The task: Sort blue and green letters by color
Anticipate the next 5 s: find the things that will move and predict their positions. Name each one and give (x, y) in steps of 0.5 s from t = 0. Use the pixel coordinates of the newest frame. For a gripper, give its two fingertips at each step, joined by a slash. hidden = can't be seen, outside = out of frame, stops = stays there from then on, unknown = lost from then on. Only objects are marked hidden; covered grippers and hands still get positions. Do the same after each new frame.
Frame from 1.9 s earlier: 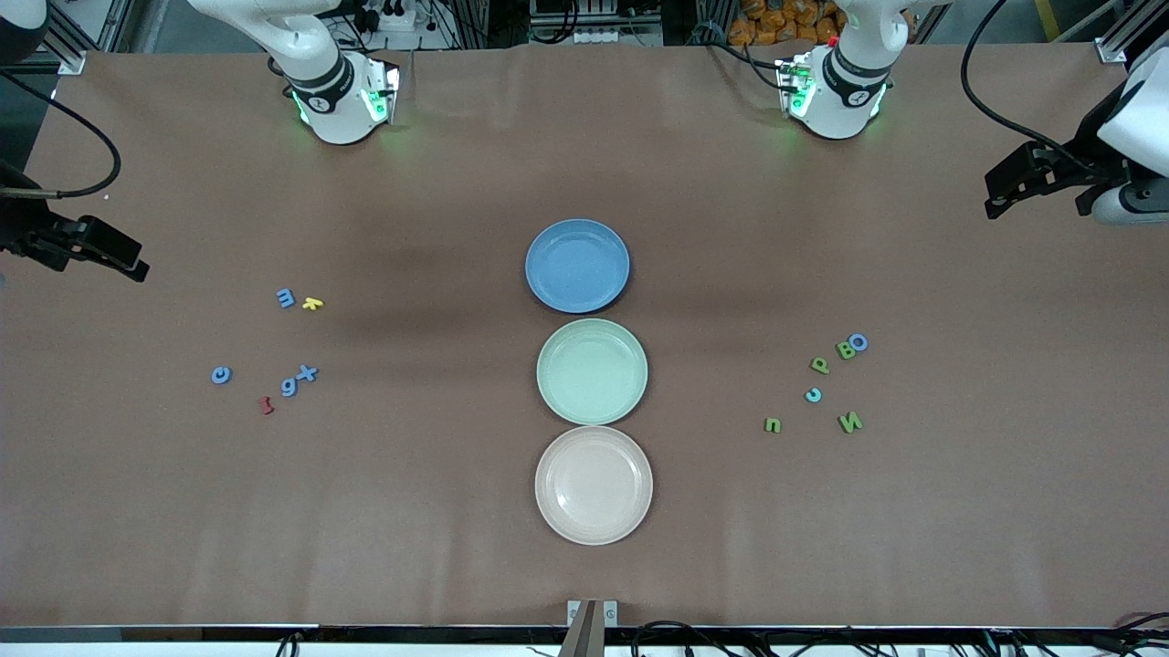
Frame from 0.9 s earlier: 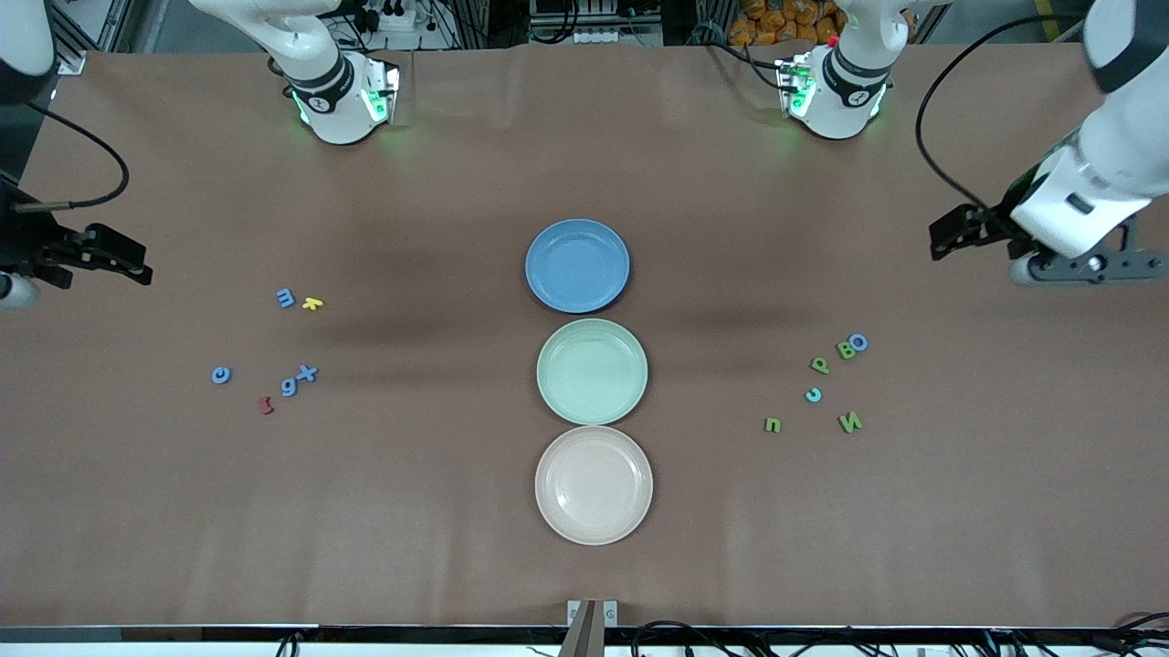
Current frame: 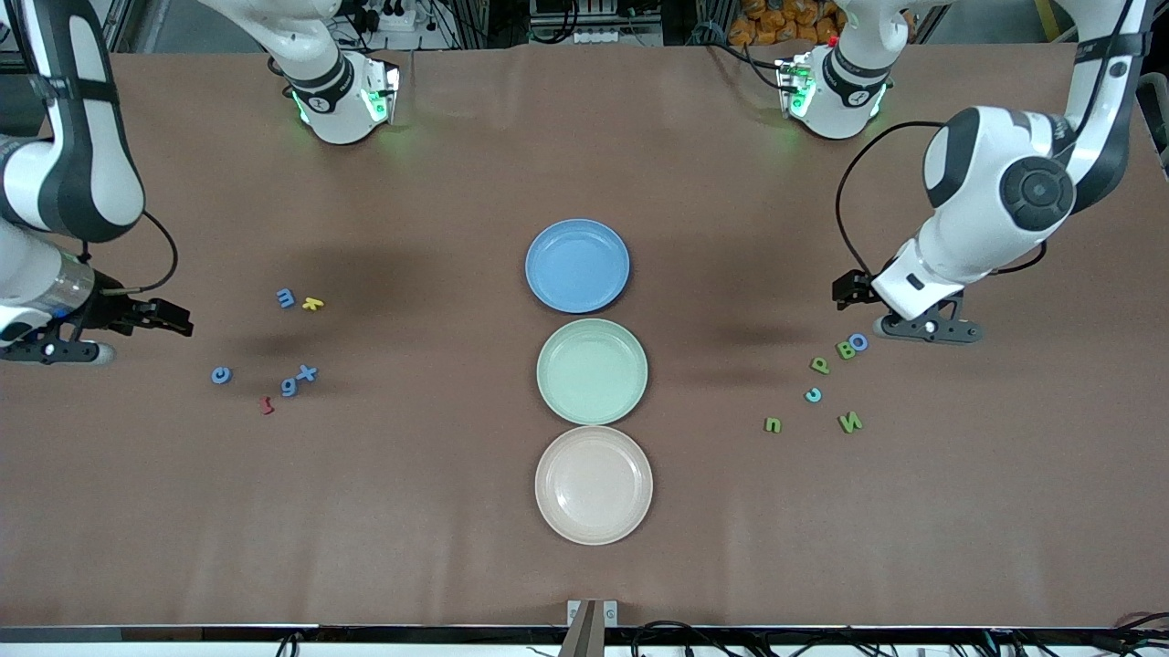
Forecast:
robot's left gripper: (841, 306)/(898, 311) (809, 320)/(860, 334) (797, 344)/(844, 363) (795, 353)/(833, 369) (796, 358)/(831, 371) (803, 361)/(832, 372) (809, 366)/(826, 373) (768, 359)/(786, 364) (698, 335)/(716, 337) (639, 325)/(657, 325) (606, 344)/(624, 344)
robot's right gripper: (134, 330)/(188, 331) (177, 350)/(224, 353) (196, 359)/(242, 359) (198, 368)/(242, 368) (208, 377)/(233, 377) (212, 379)/(229, 379) (245, 384)/(262, 386) (339, 369)/(355, 373) (454, 319)/(471, 322) (540, 271)/(558, 271) (550, 264)/(584, 265)

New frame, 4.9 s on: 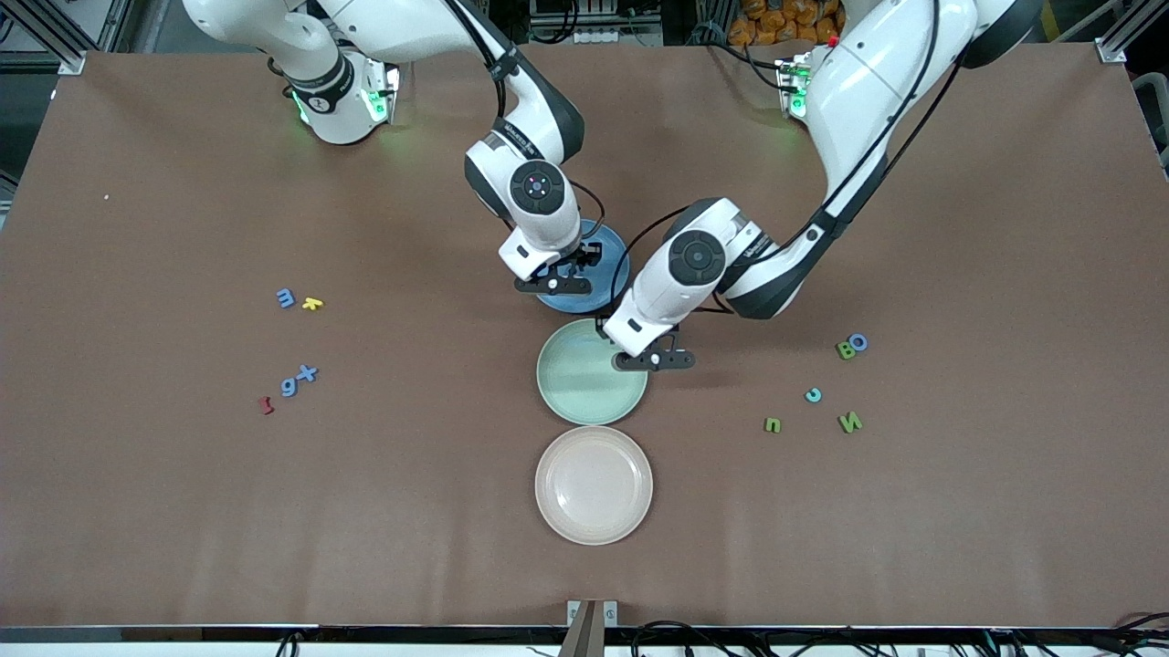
robot's left gripper: (611, 339)/(629, 339) (584, 352)/(613, 352) (608, 380)/(658, 375) (701, 413)/(752, 401) (738, 424)/(791, 419) (756, 428)/(807, 430) (753, 432)/(801, 434) (755, 432)/(800, 434) (750, 429)/(793, 429) (753, 427)/(789, 428) (762, 428)/(777, 428)
robot's right gripper: (553, 264)/(581, 265) (529, 269)/(576, 268) (471, 307)/(520, 299) (348, 339)/(397, 323) (238, 332)/(286, 309) (219, 312)/(267, 291) (240, 295)/(284, 275) (255, 300)/(297, 281) (263, 303)/(305, 284) (274, 304)/(298, 293) (277, 305)/(291, 298)

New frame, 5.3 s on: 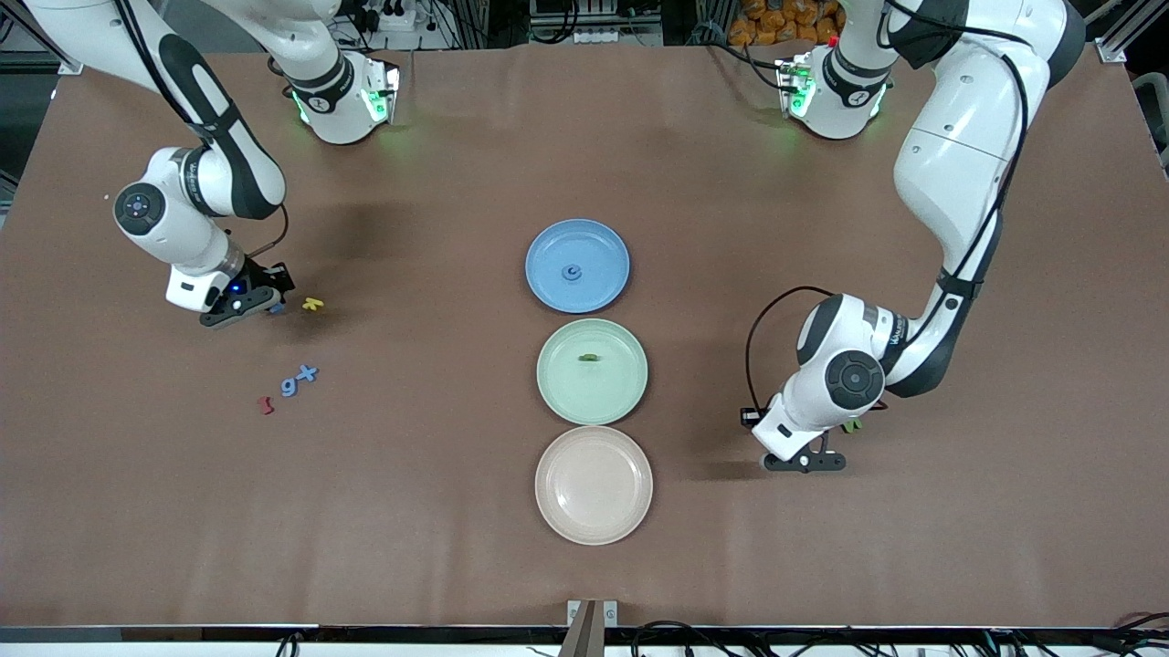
blue letter E: (276, 305) hidden hidden (499, 290) hidden (558, 283) stops
robot's left gripper: (756, 426)/(770, 426) (673, 403)/(686, 402) (604, 372)/(619, 370) (621, 392)/(669, 384) (743, 407)/(796, 416) (832, 403)/(878, 429) (845, 410)/(885, 444) (846, 407)/(881, 446) (835, 401)/(866, 438) (840, 409)/(861, 434) (837, 414)/(851, 428)
robot's right gripper: (268, 307)/(283, 300) (272, 310)/(288, 305) (355, 312)/(371, 309) (470, 292)/(487, 289) (550, 277)/(566, 273) (544, 265)/(578, 260) (494, 292)/(543, 293) (388, 344)/(436, 353) (302, 364)/(347, 380) (271, 355)/(314, 370) (275, 365)/(316, 379)

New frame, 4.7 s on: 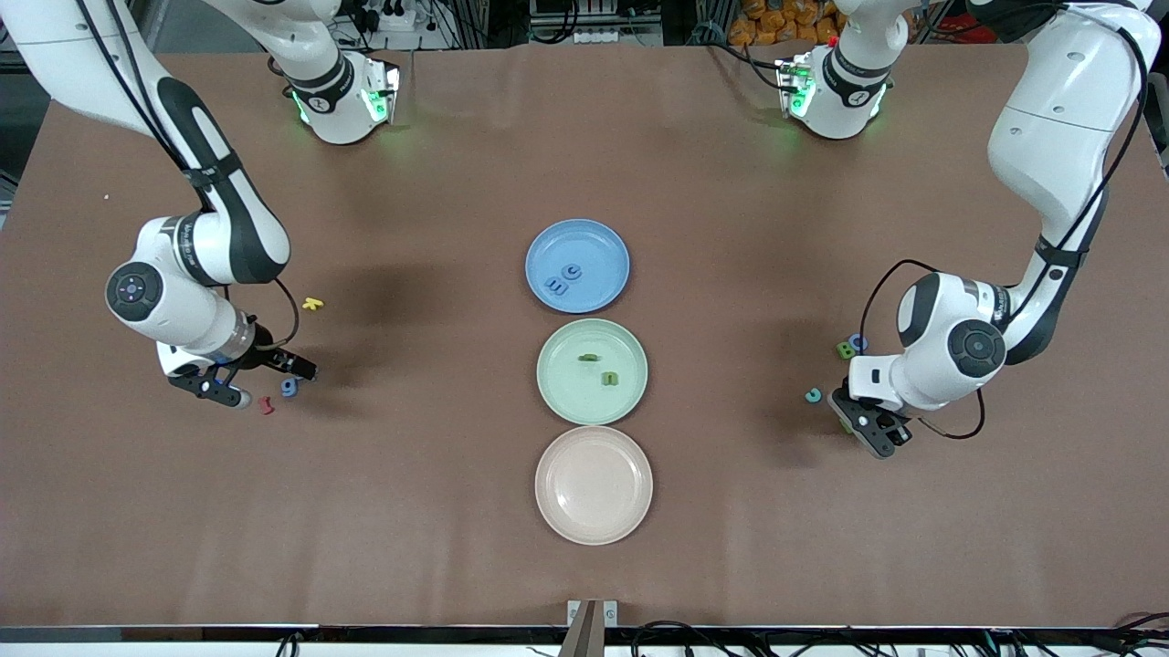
blue letter X: (307, 372) (307, 372) (307, 372) (307, 372) (308, 372) (328, 370) (396, 360) hidden hidden (563, 279) (563, 279)
green letter N: (849, 422) hidden hidden hidden hidden (612, 358) stops
robot's left gripper: (846, 416)/(859, 431) (814, 407)/(829, 420) (715, 377)/(733, 386) (611, 338)/(630, 342) (598, 351)/(635, 358) (690, 383)/(742, 397) (769, 358)/(813, 386) (794, 342)/(832, 373) (817, 340)/(847, 365) (828, 339)/(855, 361) (830, 336)/(855, 357)
robot's right gripper: (268, 359)/(310, 374) (283, 364)/(322, 379) (291, 367)/(324, 379) (305, 372)/(321, 377) (305, 372)/(321, 377) (315, 368)/(330, 372) (371, 364)/(387, 368) (487, 320)/(504, 323) (551, 268)/(567, 269) (543, 263)/(586, 266) (485, 297)/(533, 302)

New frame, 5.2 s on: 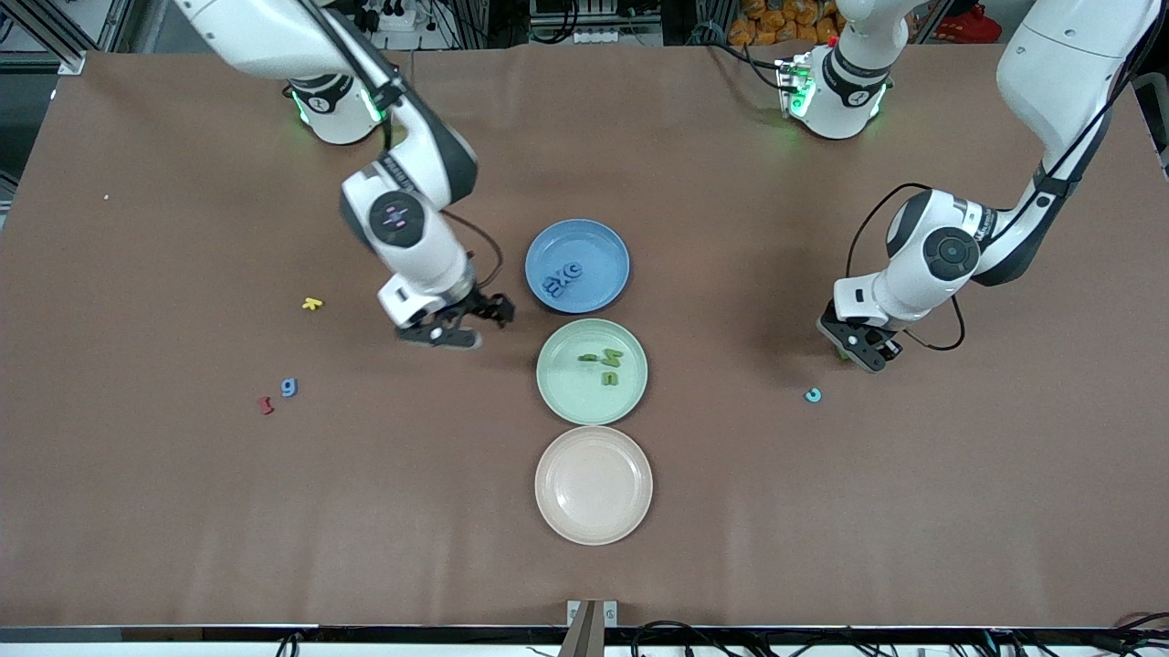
green letter B: (846, 350) (846, 350) (846, 350) (841, 350) (839, 350) hidden hidden hidden hidden hidden (597, 345)
robot's left gripper: (831, 335)/(855, 356) (836, 339)/(858, 359) (836, 342)/(855, 359) (832, 345)/(848, 361) (831, 347)/(845, 360) (810, 361)/(826, 374) (723, 351)/(741, 362) (641, 338)/(660, 345) (578, 341)/(605, 347) (573, 360)/(624, 368) (664, 380)/(725, 378)
robot's right gripper: (449, 320)/(497, 325) (344, 362)/(392, 368) (272, 373)/(319, 376) (236, 373)/(280, 381) (247, 375)/(288, 388) (262, 375)/(301, 390) (268, 377)/(303, 390) (277, 386)/(290, 390) (282, 390)/(294, 394) (320, 388)/(332, 393) (410, 350)/(424, 352)

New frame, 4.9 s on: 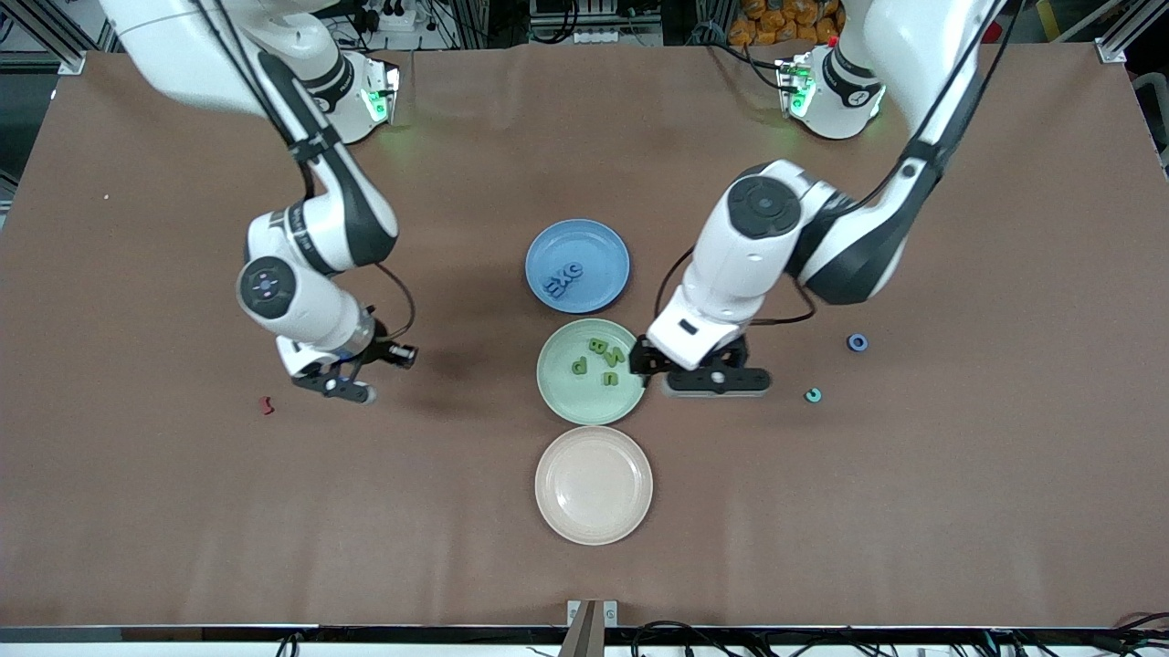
robot's left gripper: (643, 382)/(702, 382) (765, 353)/(834, 342) (894, 309)/(970, 304) (959, 275)/(1039, 271) (991, 264)/(1073, 259) (998, 260)/(1078, 255) (989, 258)/(1069, 253) (980, 260)/(1059, 256) (980, 259)/(1059, 255) (978, 246)/(1057, 242) (980, 242)/(1059, 238)
robot's right gripper: (393, 360)/(407, 363) (487, 306)/(502, 306) (524, 282)/(541, 279) (515, 289)/(561, 283) (427, 344)/(476, 345) (303, 384)/(351, 390) (211, 390)/(260, 400) (141, 382)/(196, 392) (71, 326)/(135, 337) (13, 269)/(85, 280) (12, 244)/(84, 254)

